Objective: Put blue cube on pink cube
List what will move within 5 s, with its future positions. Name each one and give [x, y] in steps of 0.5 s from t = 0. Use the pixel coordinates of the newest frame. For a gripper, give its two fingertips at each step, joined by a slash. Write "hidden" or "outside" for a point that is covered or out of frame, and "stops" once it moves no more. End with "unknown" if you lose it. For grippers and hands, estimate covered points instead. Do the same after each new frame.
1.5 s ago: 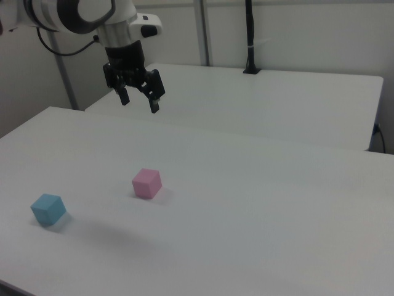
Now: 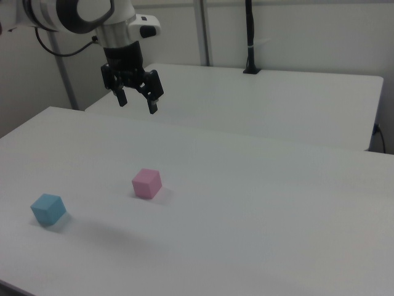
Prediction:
blue cube: [49, 209] [49, 209] [49, 209] [49, 209] [49, 209] [49, 209] [49, 209] [49, 209] [52, 206] [66, 188] [86, 162]
gripper: [154, 112]/[126, 106] [151, 115]/[122, 109] [144, 115]/[114, 109] [93, 137]/[66, 132] [74, 174]/[49, 169] [44, 191]/[19, 186] [47, 205]/[24, 199] [56, 206]/[33, 200] [60, 211]/[44, 207] [63, 195]/[50, 191] [87, 168]/[73, 164]

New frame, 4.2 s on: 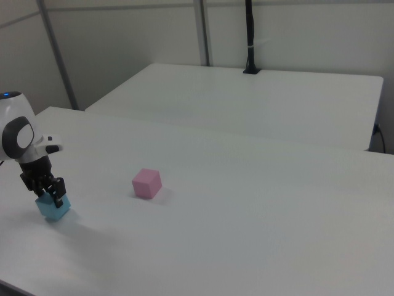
blue cube: [53, 205] [73, 179] [96, 153] [122, 130] [125, 129] [128, 128] [132, 133] [136, 149] [139, 156] [142, 162] [142, 166]
gripper: [60, 206]/[45, 203] [69, 187]/[55, 183] [104, 155]/[88, 151] [133, 128]/[117, 125] [140, 122]/[124, 119] [135, 122]/[119, 119] [140, 134]/[124, 131] [144, 152]/[129, 149] [146, 161]/[130, 159] [150, 165]/[135, 163] [150, 169]/[135, 168]

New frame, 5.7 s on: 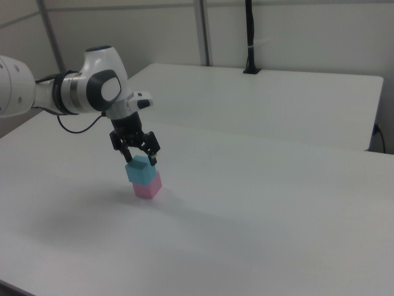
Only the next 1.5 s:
gripper: [154, 165]/[132, 163] [153, 134]/[130, 131] [157, 114]/[131, 108] [158, 113]/[132, 106]

